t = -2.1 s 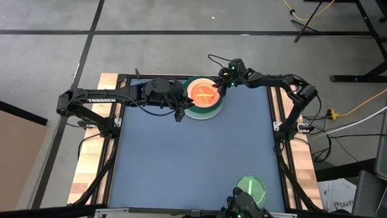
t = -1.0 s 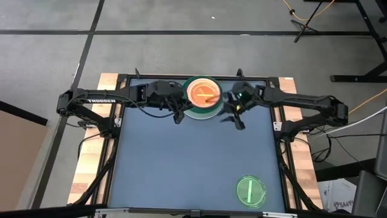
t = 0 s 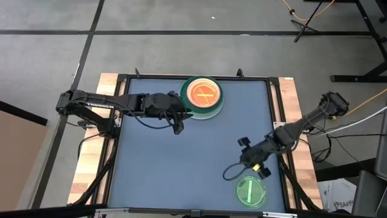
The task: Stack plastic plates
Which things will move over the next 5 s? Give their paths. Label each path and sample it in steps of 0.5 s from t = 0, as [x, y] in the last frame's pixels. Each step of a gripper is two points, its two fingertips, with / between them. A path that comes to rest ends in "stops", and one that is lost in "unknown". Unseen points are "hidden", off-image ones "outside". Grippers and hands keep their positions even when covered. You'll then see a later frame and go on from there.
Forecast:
translucent green plastic plate: [250, 191] [250, 191] [250, 191] [250, 191] [250, 191] [250, 191] [251, 192] [251, 194] [250, 197] [238, 192] [218, 171]
robot's left gripper: [192, 111]/[193, 114] [192, 115]/[193, 118] [192, 115]/[193, 119] [191, 113]/[193, 117] [191, 113]/[193, 117] [191, 113]/[193, 117] [191, 113]/[192, 117] [183, 116]/[183, 120] [171, 115]/[172, 120] [163, 118]/[163, 122] [155, 117]/[155, 121]
robot's right gripper: [243, 168]/[240, 162] [247, 174]/[244, 168] [251, 177]/[248, 172] [250, 178]/[248, 173] [250, 178]/[248, 173] [250, 181]/[247, 176] [248, 178]/[247, 177] [248, 178]/[248, 177] [245, 181]/[245, 181] [235, 177]/[235, 177] [218, 156]/[218, 156]

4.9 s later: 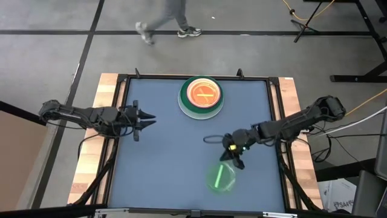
translucent green plastic plate: [221, 177] [206, 149] [205, 120] [204, 96] stops
robot's right gripper: [221, 161]/[221, 161] [209, 134]/[209, 134] [210, 98]/[210, 98] [212, 84]/[212, 84] [212, 83]/[212, 83] [214, 83]/[214, 83] [215, 84]/[215, 84] [215, 84]/[215, 84] [214, 85]/[216, 83] [214, 85]/[217, 83] [217, 81]/[219, 79]

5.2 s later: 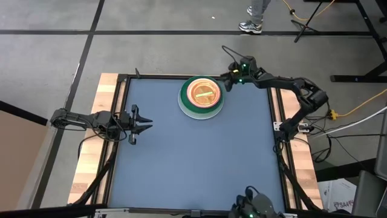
robot's right gripper: [219, 79]/[220, 76] [221, 75]/[222, 71] [218, 88]/[218, 83] [224, 101]/[224, 96] [244, 107]/[244, 102] [252, 113]/[253, 108] [250, 115]/[251, 110] [245, 118]/[246, 113] [243, 120]/[244, 116] stops

